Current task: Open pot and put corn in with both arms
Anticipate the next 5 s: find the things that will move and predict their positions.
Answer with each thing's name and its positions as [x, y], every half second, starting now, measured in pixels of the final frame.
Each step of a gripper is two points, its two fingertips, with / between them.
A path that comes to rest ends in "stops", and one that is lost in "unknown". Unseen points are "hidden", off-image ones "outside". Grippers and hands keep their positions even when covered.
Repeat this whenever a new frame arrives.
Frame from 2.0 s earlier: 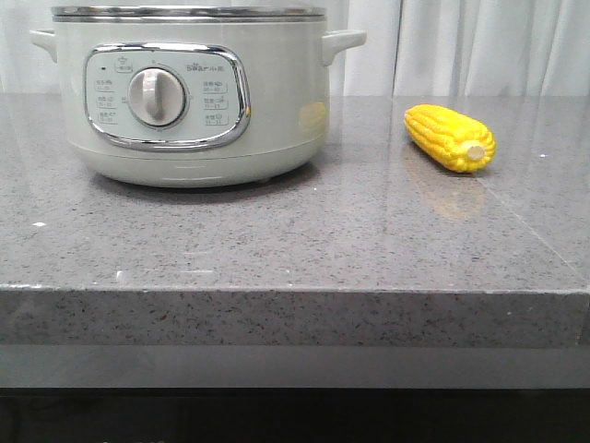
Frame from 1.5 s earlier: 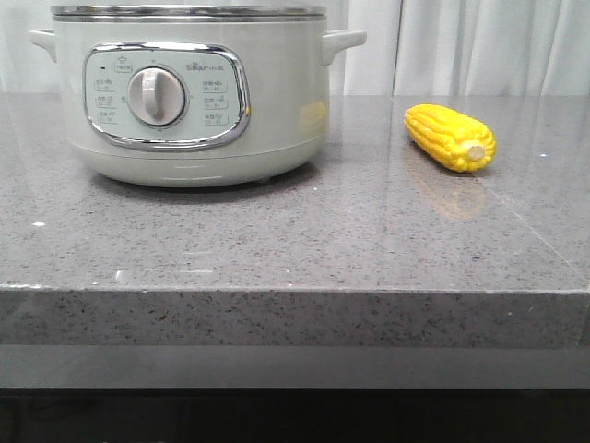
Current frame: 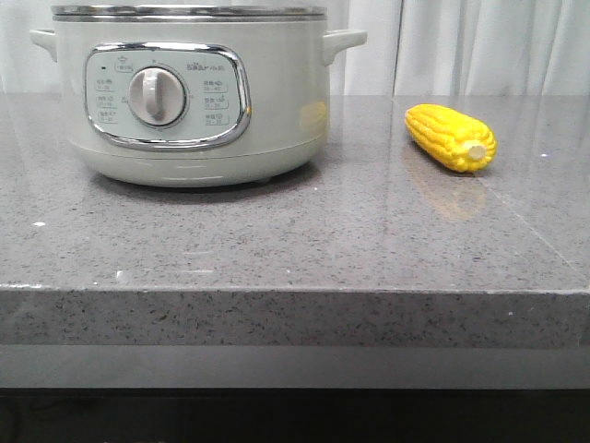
robot's right gripper: outside outside outside outside outside outside outside outside outside outside [503, 35]/[578, 31]

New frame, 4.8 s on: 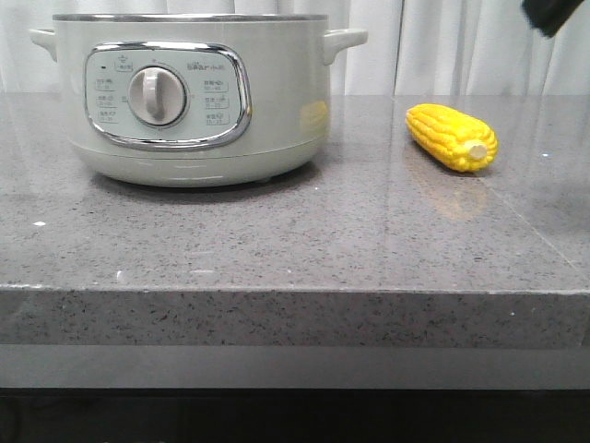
yellow corn cob: [449, 138] [450, 138] [452, 138] [452, 93] [452, 5] hidden [234, 2] hidden hidden hidden hidden
robot's right gripper: [553, 1]/outside [462, 76]/[528, 74] [424, 128]/[481, 130] [435, 131]/[473, 132] outside outside [213, 15]/[252, 20] [208, 13]/[263, 21] outside outside outside

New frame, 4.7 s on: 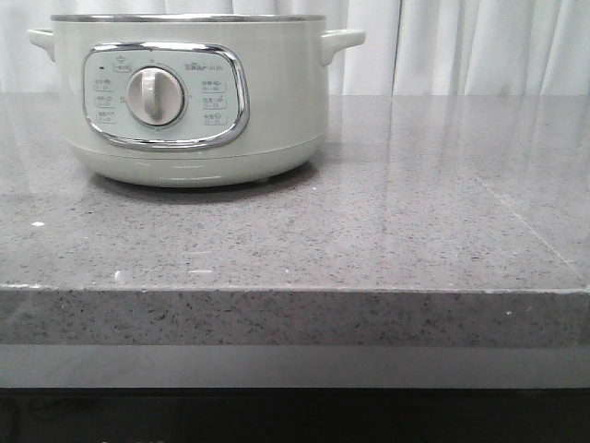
glass pot lid with metal rim: hidden hidden hidden hidden [175, 0] [181, 2] [186, 3] stops

